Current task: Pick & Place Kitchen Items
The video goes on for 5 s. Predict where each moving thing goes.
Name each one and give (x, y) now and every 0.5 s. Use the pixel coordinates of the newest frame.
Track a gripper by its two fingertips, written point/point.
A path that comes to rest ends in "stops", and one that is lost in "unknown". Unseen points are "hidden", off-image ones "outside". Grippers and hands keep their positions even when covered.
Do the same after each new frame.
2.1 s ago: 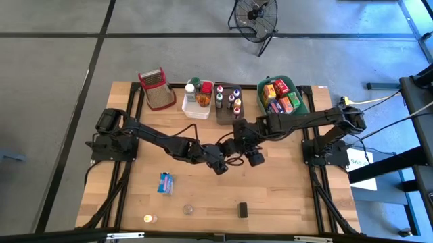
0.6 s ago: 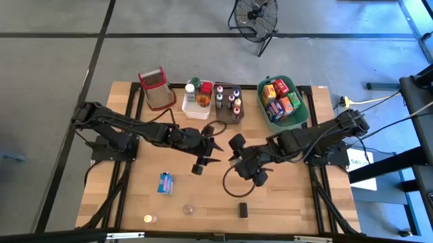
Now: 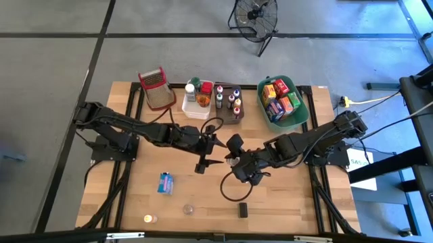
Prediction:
clear spice jar: (234, 161) (232, 160) (229, 159) (228, 159) (227, 159) (228, 159) (228, 158) (224, 158) (206, 161) (200, 156) (203, 145)
robot's left gripper: (227, 148)/(224, 162) (232, 152)/(229, 167) (234, 152)/(230, 167) (233, 155)/(230, 164) (233, 156)/(231, 165) (233, 156)/(231, 165) (234, 155)/(231, 164) (232, 154)/(229, 163) (215, 157)/(211, 169) (213, 154)/(210, 166) (216, 139)/(215, 151)
robot's right gripper: (231, 167)/(226, 158) (229, 163)/(224, 155) (226, 163)/(221, 155) (226, 164)/(220, 156) (225, 165)/(220, 156) (225, 165)/(219, 154) (224, 167)/(217, 155) (225, 173)/(221, 158) (225, 177)/(225, 161) (214, 168)/(214, 150) (208, 156)/(207, 137)

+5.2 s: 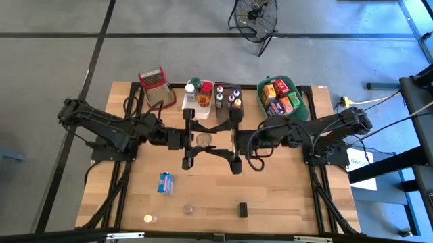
clear spice jar: (204, 140) (204, 136) (204, 132) (205, 129) (206, 129) (207, 131) (206, 132) (207, 132) stops
robot's left gripper: (216, 135)/(216, 147) (217, 129)/(217, 142) (218, 126)/(218, 138) (219, 124)/(219, 136) (220, 124)/(220, 136) (220, 126)/(220, 137) stops
robot's right gripper: (205, 150)/(204, 131) (204, 145)/(203, 127) (203, 142)/(202, 124) (201, 136)/(201, 119) (201, 132)/(202, 115) (201, 138)/(201, 121) (201, 142)/(201, 125) (203, 140)/(204, 125) (205, 140)/(205, 128) stops

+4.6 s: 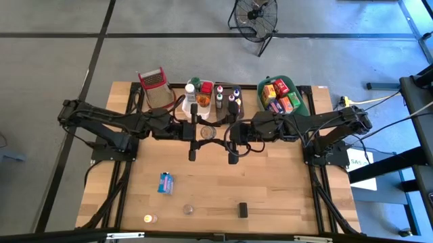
clear spice jar: (208, 133) (208, 135) (216, 133) (217, 138) (218, 144) stops
robot's left gripper: (220, 127)/(220, 138) (220, 126)/(219, 140) (218, 121)/(218, 137) (210, 120)/(210, 132) (212, 137)/(209, 146) (209, 141)/(206, 151) (209, 139)/(206, 152) (213, 141)/(205, 154) (219, 139)/(211, 151) (220, 140)/(212, 152) (221, 147)/(212, 158)
robot's right gripper: (205, 140)/(205, 129) (205, 143)/(206, 131) (214, 138)/(216, 127) (223, 137)/(226, 126) (217, 150)/(217, 141) stops

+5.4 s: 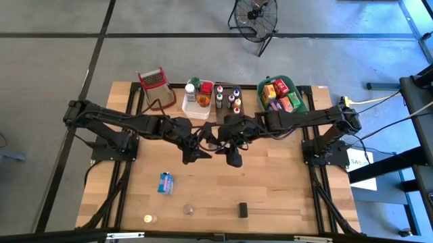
clear spice jar: (216, 145) (216, 145) (215, 144) (215, 144) (215, 144) (211, 136) hidden (189, 105) stops
robot's left gripper: (221, 146)/(212, 157) (226, 145)/(217, 156) (225, 144)/(216, 155) (224, 145)/(217, 153) (224, 145)/(218, 152) (221, 138)/(216, 145) (206, 107)/(204, 115) (195, 95)/(197, 103) (189, 100)/(192, 107) (191, 100)/(194, 107) (193, 103)/(196, 111)
robot's right gripper: (215, 152)/(215, 143) (215, 152)/(215, 143) (215, 152)/(215, 143) (215, 152)/(215, 143) (215, 152)/(214, 143) (216, 150)/(218, 131) (225, 152)/(228, 136) stops

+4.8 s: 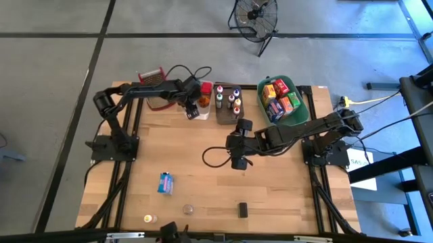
robot's left gripper: (192, 103)/(195, 110) (193, 102)/(196, 110) (195, 97)/(199, 106) (183, 124)/(185, 135) (175, 144)/(176, 155) (174, 145)/(175, 157) (175, 135)/(176, 147) (177, 122)/(179, 133) (189, 117)/(189, 128) (192, 115)/(192, 126) (194, 115)/(193, 126)
robot's right gripper: (228, 151)/(231, 135) (229, 151)/(231, 135) (228, 151)/(230, 134) (230, 168)/(228, 150) (230, 168)/(228, 151) (233, 184)/(231, 167) (235, 199)/(242, 188) (236, 212)/(250, 206) (236, 207)/(251, 204) (236, 206)/(251, 203) (239, 208)/(252, 205)

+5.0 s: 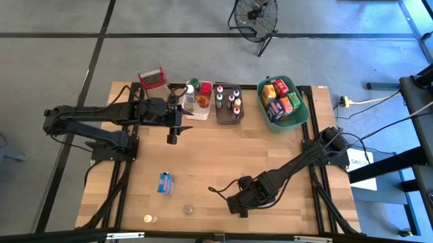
green spice tin with black lid: (243, 210) (243, 210) hidden hidden hidden (216, 111) (198, 96) (191, 93) (185, 91) (181, 90) (180, 91)
robot's left gripper: (194, 115)/(193, 126) (194, 116)/(193, 126) (195, 120)/(193, 131) (195, 125)/(193, 135) (200, 133)/(197, 144) (189, 120)/(193, 129) (189, 121)/(194, 128) (200, 137)/(202, 143) (196, 124)/(200, 126) (195, 116)/(198, 116) (167, 96)/(174, 100)
robot's right gripper: (239, 208)/(252, 205) (245, 209)/(251, 207) (244, 208)/(249, 205) (238, 192)/(243, 188) (237, 165)/(243, 161) (220, 124)/(226, 118) (200, 101)/(206, 94) (195, 102)/(201, 95) (193, 103)/(199, 96) (187, 101)/(193, 93) (185, 100)/(190, 92)

